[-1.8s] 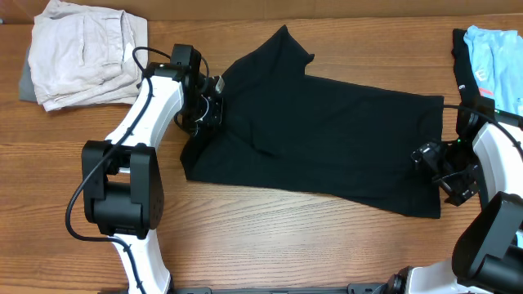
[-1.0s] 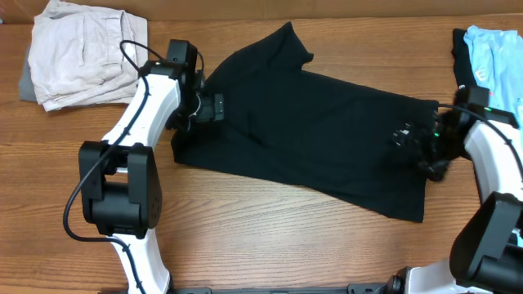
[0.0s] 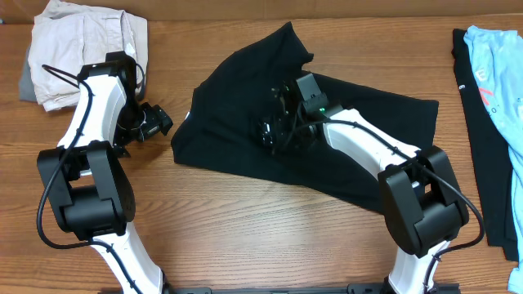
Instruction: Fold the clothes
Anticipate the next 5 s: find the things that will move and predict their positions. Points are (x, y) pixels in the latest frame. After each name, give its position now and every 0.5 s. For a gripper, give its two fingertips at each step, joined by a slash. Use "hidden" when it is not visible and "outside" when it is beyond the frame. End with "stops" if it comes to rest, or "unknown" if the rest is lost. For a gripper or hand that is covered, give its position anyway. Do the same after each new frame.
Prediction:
black t-shirt: (303, 130) (303, 130) (303, 130) (306, 127) (306, 127) (306, 127) (306, 127) (306, 127) (306, 127) (305, 133) (318, 138)
robot's left gripper: (131, 156)/(163, 134) (131, 155)/(163, 134) (131, 155)/(163, 133) (131, 154)/(163, 133) (131, 154)/(163, 133) (156, 147)/(187, 133) (206, 136)/(227, 133) (201, 146)/(214, 144) (189, 144)/(189, 144) (176, 151)/(176, 151) (147, 150)/(147, 150)
robot's right gripper: (258, 131)/(288, 126) (246, 136)/(272, 127) (254, 134)/(267, 129) (259, 107)/(259, 107) (265, 94)/(283, 90) (302, 109)/(341, 112) (332, 139)/(373, 146) (364, 165)/(380, 171) (374, 181)/(376, 182) (381, 183)/(381, 183) (403, 182)/(403, 183)

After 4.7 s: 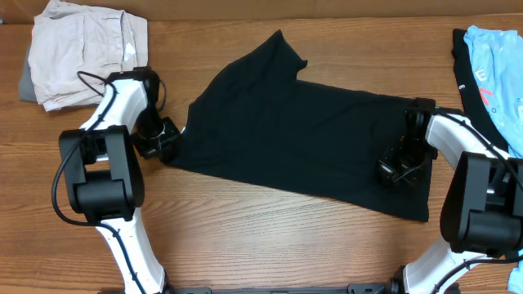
black t-shirt: (304, 136) (322, 139) (323, 139) (323, 139) (323, 139) (323, 139) (322, 139) (321, 140) (273, 145) (257, 147) (256, 147)
robot's left gripper: (164, 159)/(165, 159) (146, 133)/(147, 133) (199, 76)/(235, 65) (225, 79)/(237, 76) (238, 113)/(238, 113) (221, 127)/(221, 127) (214, 127)/(214, 127) (213, 129)/(213, 129) (157, 153)/(157, 153) (139, 159)/(143, 157) (143, 87)/(176, 69)
robot's right gripper: (385, 184)/(385, 184) (409, 174)/(410, 175) (398, 150)/(434, 170) (388, 143)/(423, 164) (384, 142)/(418, 164) (384, 143)/(417, 165) (383, 142)/(416, 165) (382, 142)/(416, 165) (382, 142)/(416, 164) (381, 129)/(414, 151) (365, 98)/(396, 115)

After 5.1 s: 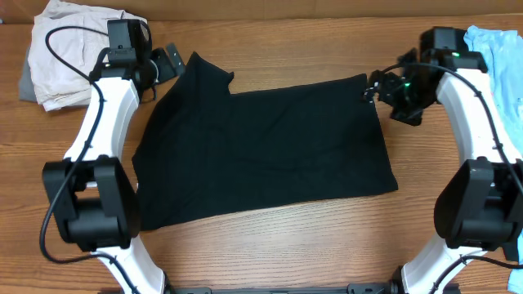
black t-shirt: (256, 147) (256, 147) (256, 147) (256, 147) (256, 147) (256, 147) (256, 147) (256, 147) (258, 149) (261, 157) (262, 166)
robot's left gripper: (145, 76)/(178, 59) (168, 67)/(200, 59) (174, 76)/(203, 71) (189, 76)/(189, 76) (189, 77)/(189, 77) (189, 78)/(189, 78) (189, 78)/(189, 78) (189, 79)/(189, 79) (185, 85)/(185, 85) (181, 107)/(181, 107) (178, 137)/(179, 137)
robot's right gripper: (357, 100)/(389, 116) (337, 111)/(371, 122) (338, 114)/(372, 125) (339, 92)/(373, 101) (351, 77)/(386, 78) (345, 83)/(377, 82) (345, 83)/(369, 82) (353, 84)/(362, 84) (363, 84)/(363, 84) (375, 96)/(375, 96) (381, 119)/(381, 119)

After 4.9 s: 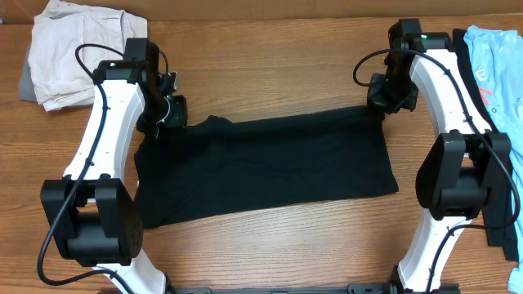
black t-shirt: (262, 163) (262, 171) (262, 175) (262, 178) stops
robot's left gripper: (179, 129)/(179, 129) (176, 152)/(176, 152) (177, 181)/(177, 181) (178, 190)/(178, 190) (177, 206)/(181, 205) (160, 198)/(193, 188) (178, 171)/(188, 168) (194, 198)/(194, 198) (178, 218)/(178, 218) (153, 200)/(193, 188) (155, 195)/(194, 183)
robot's right gripper: (380, 112)/(380, 112) (382, 129)/(383, 129) (385, 140)/(385, 140) (390, 158)/(390, 158) (385, 157)/(394, 160) (376, 149)/(409, 157) (388, 140)/(392, 142) (368, 177)/(368, 177) (385, 174)/(389, 175) (385, 139)/(419, 157) (371, 153)/(398, 171)

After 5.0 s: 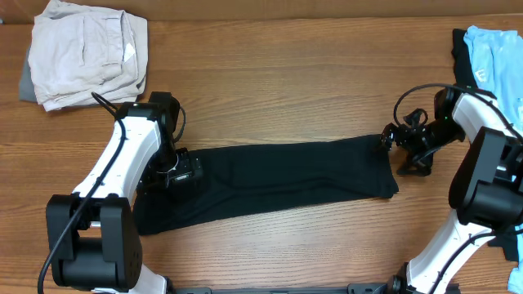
black t-shirt: (260, 180) (257, 180) (270, 175) (280, 170) (260, 177) (255, 179) stops
robot's left gripper: (155, 195)/(194, 182) (155, 194)/(194, 181) (157, 194)/(196, 181) (157, 191)/(196, 178) (157, 191)/(196, 178) (157, 191)/(196, 178) (157, 191)/(196, 178) (158, 191)/(196, 178) (158, 191)/(196, 178) (143, 191)/(179, 172) (141, 199)/(168, 172)
robot's right gripper: (371, 154)/(396, 172) (361, 175)/(362, 176) (392, 161)/(392, 162) (374, 145)/(374, 145) (323, 155)/(323, 155) (290, 163)/(305, 163) (293, 161)/(316, 164) (289, 165)/(294, 165) (285, 182)/(286, 182) (302, 127)/(339, 137) (352, 114)/(387, 132)

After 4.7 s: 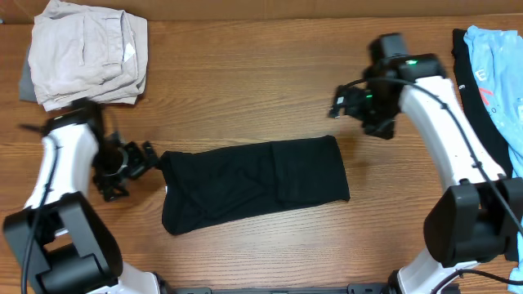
black t-shirt: (253, 181) (253, 181) (254, 181) (256, 181) (246, 180) (225, 177) (209, 170) (220, 173) (230, 176) (236, 178) (237, 178)
robot's left gripper: (130, 194)/(161, 169) (150, 202)/(175, 176) (167, 202)/(189, 178) (187, 196)/(199, 184) (190, 193)/(190, 193) (142, 162)/(142, 162) (174, 142)/(174, 142) (232, 150)/(232, 150) (243, 162)/(244, 162) (254, 169)/(266, 168) (249, 162)/(261, 160)
robot's right gripper: (333, 117)/(369, 132) (352, 115)/(388, 133) (352, 117)/(388, 134) (352, 118)/(388, 135) (352, 121)/(388, 137) (352, 124)/(389, 140) stops

